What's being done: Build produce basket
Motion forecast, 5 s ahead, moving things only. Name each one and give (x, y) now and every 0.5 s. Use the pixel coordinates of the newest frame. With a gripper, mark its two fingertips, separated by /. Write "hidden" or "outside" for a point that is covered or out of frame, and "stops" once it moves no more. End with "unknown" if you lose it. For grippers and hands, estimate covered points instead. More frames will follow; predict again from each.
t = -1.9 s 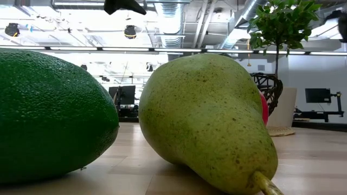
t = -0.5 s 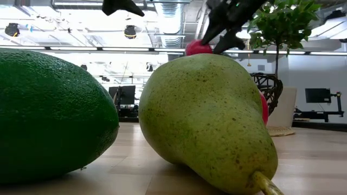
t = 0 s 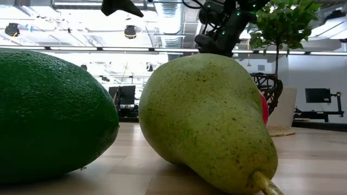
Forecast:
red pomegranate: (241, 110) (241, 110) (241, 110) (241, 110) (241, 110) (241, 110) (241, 110) (241, 110) (240, 110) hidden (196, 47)
robot's left gripper: (143, 16)/(151, 3) (143, 16)/(151, 3) (136, 14)/outside (136, 12)/outside (121, 19)/outside (111, 12)/outside outside outside outside outside outside
robot's right gripper: (197, 80)/(208, 85) (200, 64)/(214, 73) (252, 26)/(263, 42) (336, 16)/outside (237, 45)/(269, 72) (220, 61)/(249, 80) (219, 81)/(249, 93) (208, 78)/(242, 95) (210, 97)/(249, 114) (206, 112)/(243, 125) (201, 83)/(228, 95)

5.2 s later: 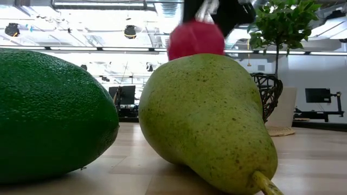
red pomegranate: (196, 47) (203, 31) (216, 47) (234, 57) hidden hidden hidden hidden hidden hidden hidden
robot's left gripper: outside outside outside (100, 1)/outside (100, 1)/outside (100, 1)/outside (101, 1)/outside (95, 5)/outside (91, 2)/outside outside (79, 1)/outside
robot's right gripper: (188, 42)/(211, 61) (200, 25)/(213, 33) (212, 44)/(222, 47) (217, 60)/(231, 66) (211, 63)/(222, 70) (225, 78)/(234, 82) (231, 81)/(239, 85) (237, 57)/(247, 67) (235, 10)/(247, 37) outside/(207, 44) (164, 49)/(217, 103)

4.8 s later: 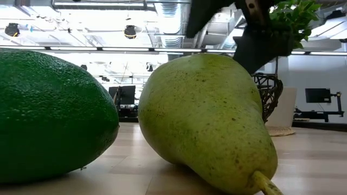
green pear: (207, 122) (204, 119) (216, 86) (229, 26) (243, 31) (254, 65) (254, 70) (253, 69) (250, 70) (251, 75) (259, 84)
robot's right gripper: (185, 50)/(223, 95) (161, 68)/(225, 117) (175, 113)/(240, 143) (203, 23)/(240, 54) (236, 29)/(257, 35) (253, 70)/(266, 68) (251, 79)/(265, 81) (249, 74)/(264, 76) (246, 75)/(261, 76) stops

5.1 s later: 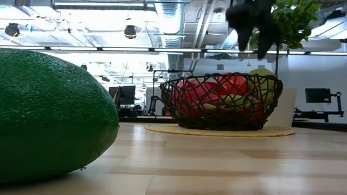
dark green avocado: hidden hidden hidden hidden hidden (340, 26) (264, 32) (232, 68) hidden hidden hidden
robot's left gripper: outside outside outside outside outside outside (85, 1)/outside (89, 11)/outside (80, 16)/outside (60, 7)/outside (48, 1)/outside
robot's right gripper: (243, 62)/(261, 68) outside/(342, 1) outside outside outside outside (243, 28)/(251, 43) (223, 73)/(235, 76) (216, 72)/(232, 78) outside/(174, 32) outside/(70, 52)

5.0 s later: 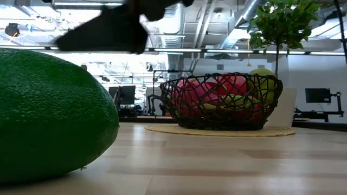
dark green avocado: (44, 115) (115, 115) (142, 65) (168, 15) (192, 41) (202, 66) (204, 79) stops
robot's left gripper: (48, 1)/outside (48, 1)/outside (52, 2)/outside (54, 2)/outside (59, 3)/outside (67, 5)/outside (78, 12)/outside outside outside outside (74, 35)/(65, 11)
robot's right gripper: outside/(70, 52) outside/(54, 143) (49, 143)/(81, 143) (104, 10)/(115, 31) (172, 42)/(177, 46) (179, 76)/(184, 79) (183, 72)/(190, 77) outside/(211, 11) outside outside/(280, 11) (276, 19)/(264, 44)

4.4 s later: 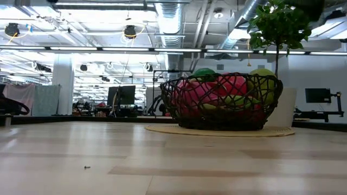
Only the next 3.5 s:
robot's left gripper: outside (74, 30)/(63, 6) (76, 68)/(68, 46) (76, 47)/(53, 21) stops
robot's right gripper: outside/(280, 3) (278, 12)/(265, 38) (272, 42)/(264, 65) (272, 47)/(264, 68) stops

